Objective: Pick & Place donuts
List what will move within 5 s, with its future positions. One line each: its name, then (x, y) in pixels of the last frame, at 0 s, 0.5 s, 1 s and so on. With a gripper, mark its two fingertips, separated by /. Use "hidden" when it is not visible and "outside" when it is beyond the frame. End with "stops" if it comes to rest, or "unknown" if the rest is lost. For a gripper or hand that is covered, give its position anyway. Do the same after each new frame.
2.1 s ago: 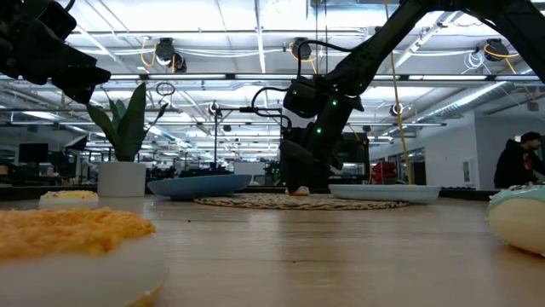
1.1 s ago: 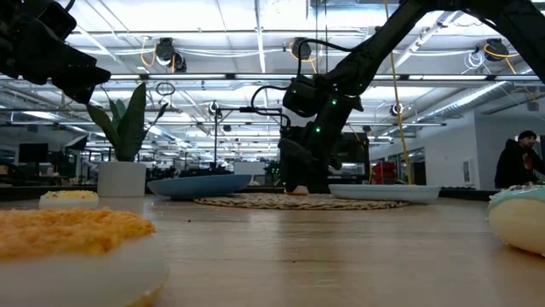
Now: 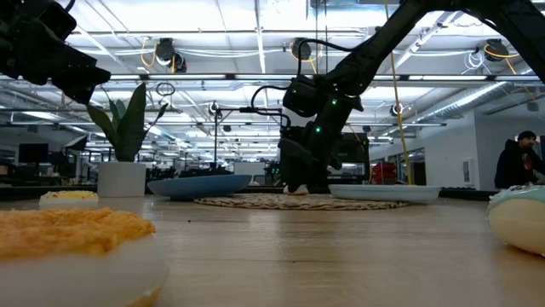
small tan glazed donut: (296, 190) (295, 175) (299, 163) (303, 152) (319, 149) (339, 148) (374, 142) (398, 136) (387, 133) (374, 141) (380, 177)
robot's right gripper: (295, 185)/(303, 186) (293, 170)/(301, 172) (296, 146)/(303, 149) (301, 142)/(308, 145) (316, 148)/(321, 151) (336, 142)/(341, 144) (374, 135)/(379, 138) (396, 124)/(402, 127) (380, 116)/(385, 121) (368, 131)/(373, 136) (370, 165)/(377, 168)

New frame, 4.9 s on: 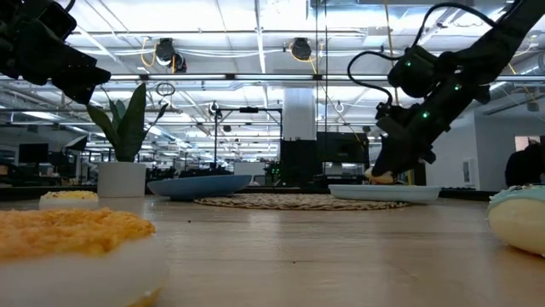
white plate: (385, 194) (395, 193) stops
robot's right gripper: (373, 165)/(380, 168) (383, 179)/(390, 179) (383, 179)/(390, 179) (378, 172)/(389, 171) (358, 133)/(369, 144) (364, 37)/(357, 66) (390, 40)/(383, 63) (412, 63)/(404, 81) (436, 34)/(418, 68) (468, 28)/(434, 62) (516, 39)/(470, 76)

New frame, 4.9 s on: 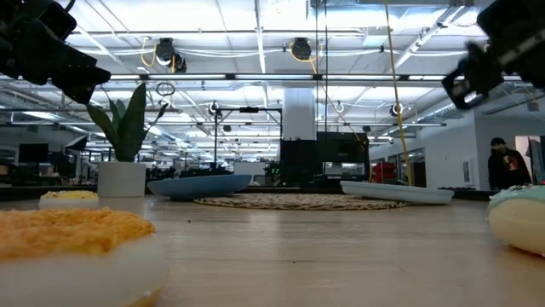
robot's left gripper: (111, 76)/(97, 64) (111, 76)/(97, 64) (111, 76)/(97, 64) (111, 76)/(97, 64) (115, 63)/(102, 52) (121, 29)/(110, 16) (140, 83)/(141, 73) (138, 91)/(138, 84) (82, 138)/(85, 137) (84, 173)/(66, 176) (76, 196)/(47, 204)
robot's right gripper: (521, 5)/(469, 46) (443, 101)/(424, 116) (431, 87)/(418, 98) (431, 87)/(418, 101) (430, 86)/(418, 100) (430, 86)/(418, 100) (430, 86)/(418, 100) (430, 85)/(418, 99) (430, 85)/(418, 99) stops

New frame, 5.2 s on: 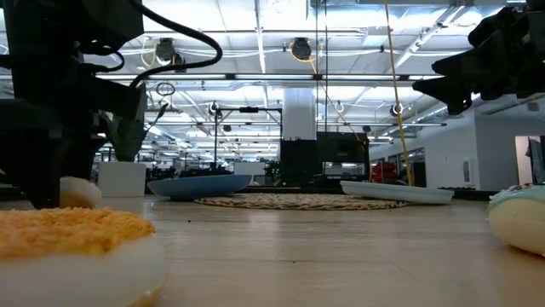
yellow sprinkled donut: (73, 194) (72, 196) (70, 199) (70, 200) (69, 199) (67, 197) (67, 200) (67, 200) (67, 200) (70, 199) (130, 169)
robot's left gripper: (79, 203)/(52, 217) (68, 209)/(40, 219) (81, 194)/(59, 198) (89, 189)/(64, 195) (82, 203)/(64, 210) (82, 207)/(59, 211) (87, 203)/(67, 211) (78, 211)/(59, 219) (82, 212)/(61, 220) (77, 214)/(65, 218) (130, 190)/(123, 192)

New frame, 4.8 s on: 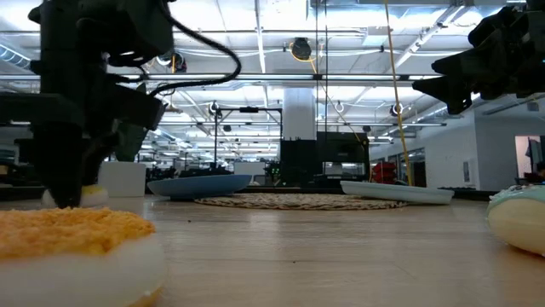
yellow sprinkled donut: (75, 197) (212, 128) (289, 33) (321, 54) (342, 104) (362, 153) (356, 167) (357, 170) (356, 177) (359, 179) (364, 182)
robot's left gripper: (88, 211)/(78, 214) (231, 136)/(230, 138) (313, 22)/(321, 19) (324, 43)/(331, 37) (364, 116)/(372, 116) (367, 156)/(375, 156) (364, 166)/(373, 165) (359, 173)/(368, 172) (361, 182)/(370, 181) (362, 182)/(372, 180) (360, 178)/(380, 175)

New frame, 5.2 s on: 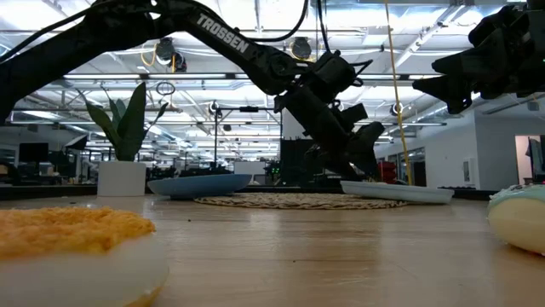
orange crumb-topped donut: (68, 263) (68, 263) (68, 263) (68, 263) (68, 263) (68, 263) (68, 263) (68, 263) (69, 252) (82, 263) (82, 263)
robot's left gripper: (360, 174)/(380, 171) (343, 93)/(361, 85) (304, 18)/(317, 2) (283, 7)/outside (264, 2)/outside (252, 69)/(213, 45) (177, 58)/outside (175, 152)/outside (183, 200)/outside (154, 185)/outside (176, 189)/outside

